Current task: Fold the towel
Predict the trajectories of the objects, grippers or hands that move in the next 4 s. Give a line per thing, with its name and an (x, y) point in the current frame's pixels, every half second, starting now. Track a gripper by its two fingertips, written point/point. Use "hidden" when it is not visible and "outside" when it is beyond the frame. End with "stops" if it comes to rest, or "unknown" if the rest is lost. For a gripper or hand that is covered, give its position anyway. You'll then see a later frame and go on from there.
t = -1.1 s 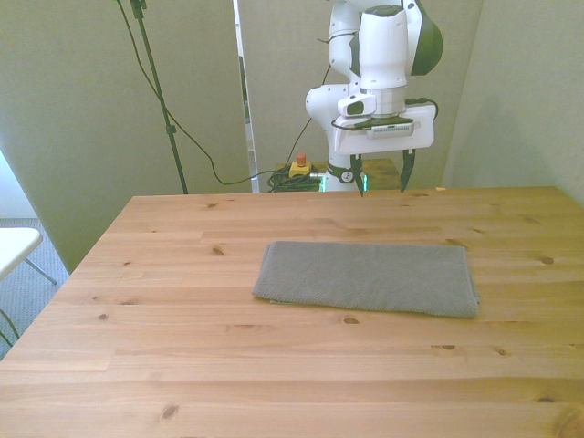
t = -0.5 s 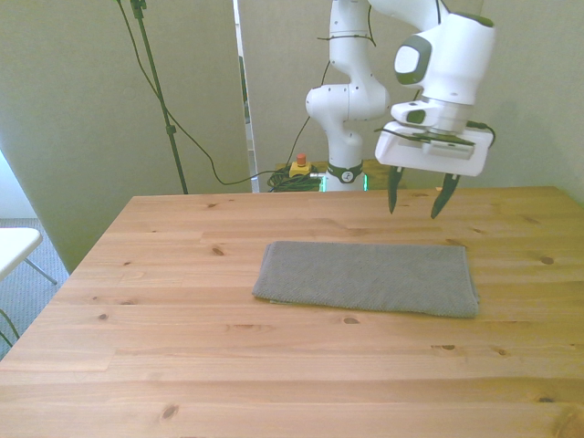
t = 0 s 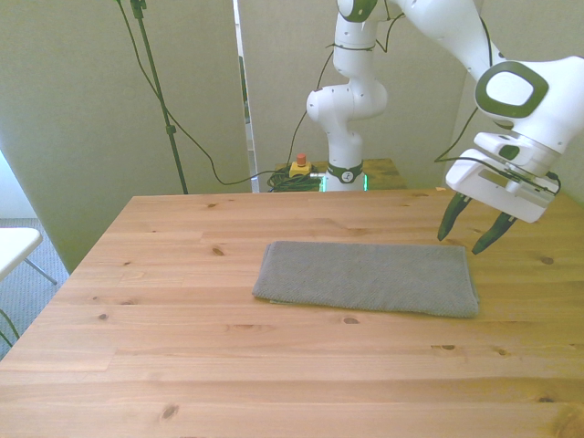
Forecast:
gray towel: (366, 277) (366, 277) (366, 277) (365, 277) (363, 276) (353, 269) (340, 262) (315, 262) (297, 264)
gripper: (442, 233)/(474, 245) (447, 245)/(474, 262) (427, 246)/(454, 264) (430, 251)/(453, 265) (435, 255)/(446, 261) (436, 252)/(438, 253) (370, 203)/(370, 203) (321, 184)/(321, 184) (278, 216)/(278, 216)

